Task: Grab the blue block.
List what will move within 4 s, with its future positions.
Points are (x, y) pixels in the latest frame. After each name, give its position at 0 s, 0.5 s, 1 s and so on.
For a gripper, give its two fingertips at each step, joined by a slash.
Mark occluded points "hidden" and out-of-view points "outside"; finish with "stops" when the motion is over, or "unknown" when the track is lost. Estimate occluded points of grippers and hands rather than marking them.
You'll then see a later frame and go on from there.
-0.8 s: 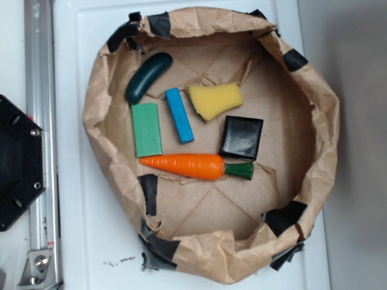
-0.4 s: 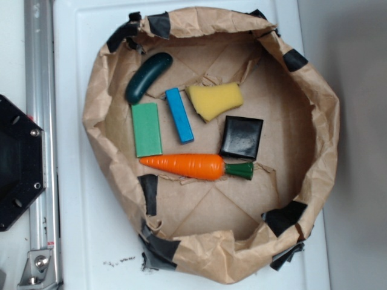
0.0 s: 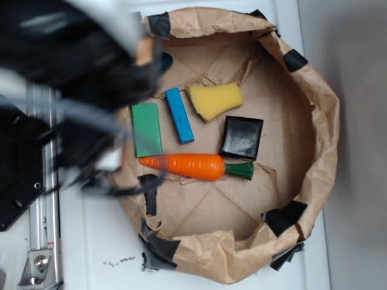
blue block: (180, 115) (180, 115) (180, 115) (180, 115) hidden hidden (185, 117) (191, 108) (214, 127)
green block: (147, 130) (147, 130) (147, 130) (147, 130) (148, 132) (147, 127) stops
orange toy carrot: (197, 167) (197, 167) (197, 167) (197, 167) (198, 168) (202, 167) (206, 166) stops
yellow sponge: (215, 100) (215, 100) (215, 100) (216, 101) (218, 101) (221, 101) (225, 100) (221, 103) hidden
robot's right gripper: (100, 66)/(96, 156) (181, 70)/(160, 132) (187, 78)/(170, 131) (193, 85)/(176, 136) (197, 96)/(176, 145) (193, 102)/(182, 140) (191, 106)/(183, 132) (187, 93)/(182, 124) (202, 125)/(204, 166)

